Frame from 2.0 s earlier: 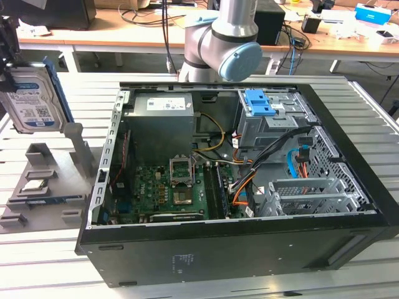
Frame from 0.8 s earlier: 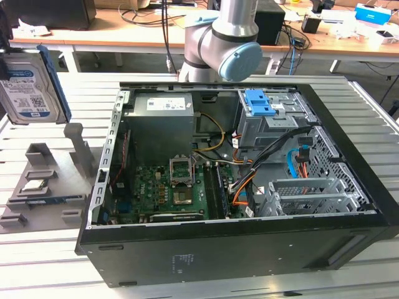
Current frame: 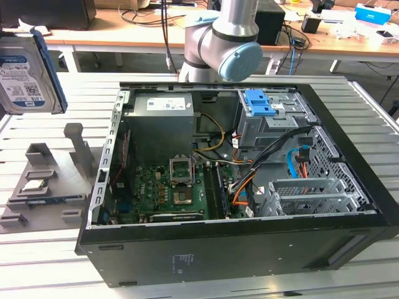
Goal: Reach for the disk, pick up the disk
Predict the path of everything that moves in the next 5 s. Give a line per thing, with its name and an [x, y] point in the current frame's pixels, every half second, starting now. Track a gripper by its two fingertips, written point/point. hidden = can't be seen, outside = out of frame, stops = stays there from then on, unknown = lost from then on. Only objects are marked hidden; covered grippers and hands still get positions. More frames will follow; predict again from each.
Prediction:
hard disk in blue caddy: [24, 73] [19, 64] [15, 54] [12, 47] [10, 40] [8, 33] [6, 27] [4, 20] [2, 13] [1, 9] [1, 6]
gripper: [0, 63]/outside outside outside outside outside outside outside outside outside outside outside

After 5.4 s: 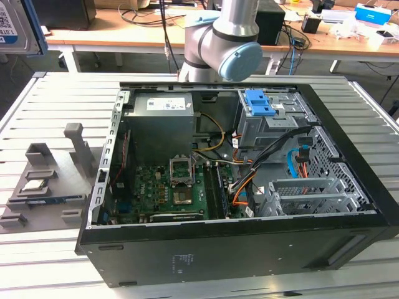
hard disk in blue caddy: [1, 3] [15, 3] [31, 5] [47, 7] [61, 14] [74, 20] [87, 27] [100, 34] [106, 36] stops
gripper: outside outside outside outside outside [49, 2]/[43, 8] [64, 10]/[59, 16] [80, 16]/[75, 22] [89, 17]/[85, 23] stops

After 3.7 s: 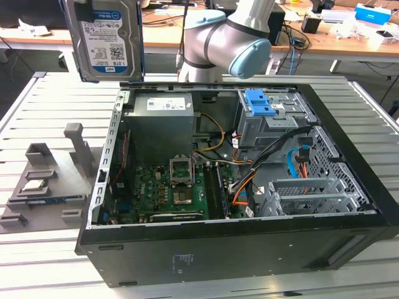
hard disk in blue caddy: [105, 36] [106, 36] [107, 37] [108, 37] [108, 37] [118, 38] [129, 38] [140, 39] [152, 39] [166, 40] [183, 40]
gripper: [85, 16]/[81, 23] [89, 17]/[85, 23] [89, 17]/[85, 24] [88, 17]/[85, 24] [88, 18]/[85, 25] [90, 18]/[88, 25] [103, 18]/[101, 25] [113, 19]/[112, 26] [127, 19]/[126, 26] [147, 20]/[147, 27] [165, 21]/[167, 27]

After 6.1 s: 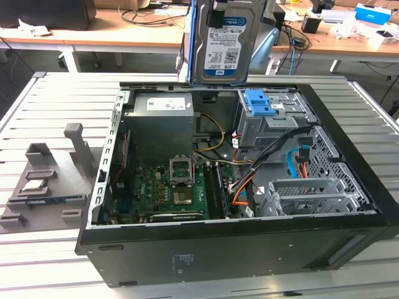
hard disk in blue caddy: [223, 41] [234, 42] [251, 42] [259, 43] [264, 44] [266, 47] [268, 51] [270, 56] [273, 61] [276, 66] [279, 71]
gripper: [207, 22]/[211, 29] [221, 23]/[225, 30] [235, 24]/[239, 30] [246, 24]/[252, 31] [247, 25]/[252, 32] [248, 29]/[253, 36] [250, 34]/[255, 41] [252, 38]/[258, 46] [254, 43]/[260, 51] [256, 48]/[262, 57] [258, 53]/[265, 63]

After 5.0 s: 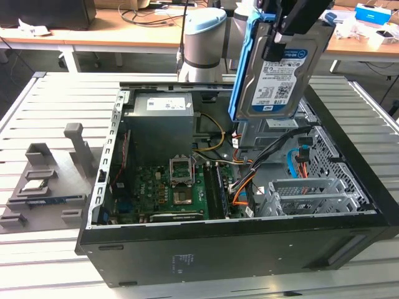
hard disk in blue caddy: [279, 71] [282, 78] [286, 84] [289, 91] [293, 99] [300, 111] [306, 123] [306, 126] [308, 126] [311, 127] [314, 133]
gripper: [258, 53]/[265, 63] [260, 58]/[268, 68] [263, 65]/[271, 76] [267, 73]/[275, 84] [271, 80]/[280, 93] [277, 94]/[287, 108] [281, 103]/[292, 118] [281, 105]/[291, 121] [281, 103]/[288, 119] [287, 106]/[295, 122] [295, 110]/[303, 126]

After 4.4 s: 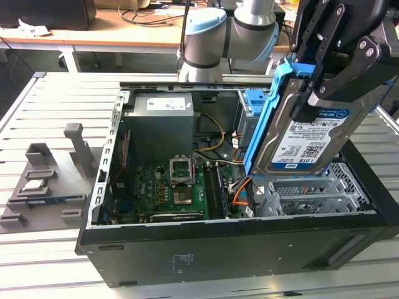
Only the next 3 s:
hard disk in blue caddy: [310, 126] [313, 132] [316, 137] [319, 142] [323, 145] [331, 146] [339, 147]
gripper: [286, 105]/[294, 122] [293, 109]/[301, 125] [298, 113]/[306, 129] [299, 117]/[307, 134] [300, 126]/[308, 142] [313, 128]/[322, 144] [317, 127]/[326, 142]

